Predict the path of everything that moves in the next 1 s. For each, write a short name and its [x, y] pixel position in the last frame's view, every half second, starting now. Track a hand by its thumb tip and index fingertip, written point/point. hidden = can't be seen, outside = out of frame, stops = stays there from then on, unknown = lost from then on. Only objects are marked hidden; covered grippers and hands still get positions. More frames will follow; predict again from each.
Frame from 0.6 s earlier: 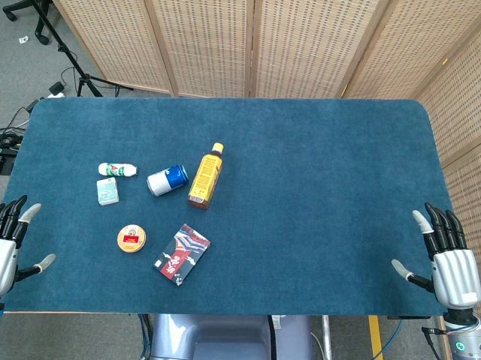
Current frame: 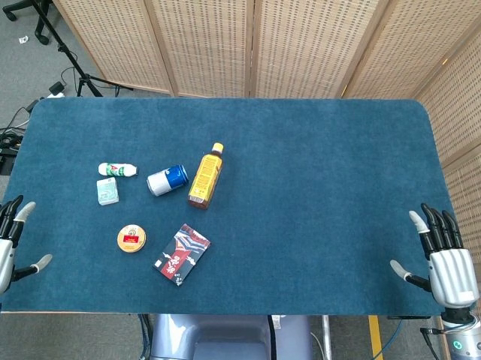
left robot hand: [50, 256]/[34, 203] [49, 248]/[38, 201] [49, 229]/[53, 200]

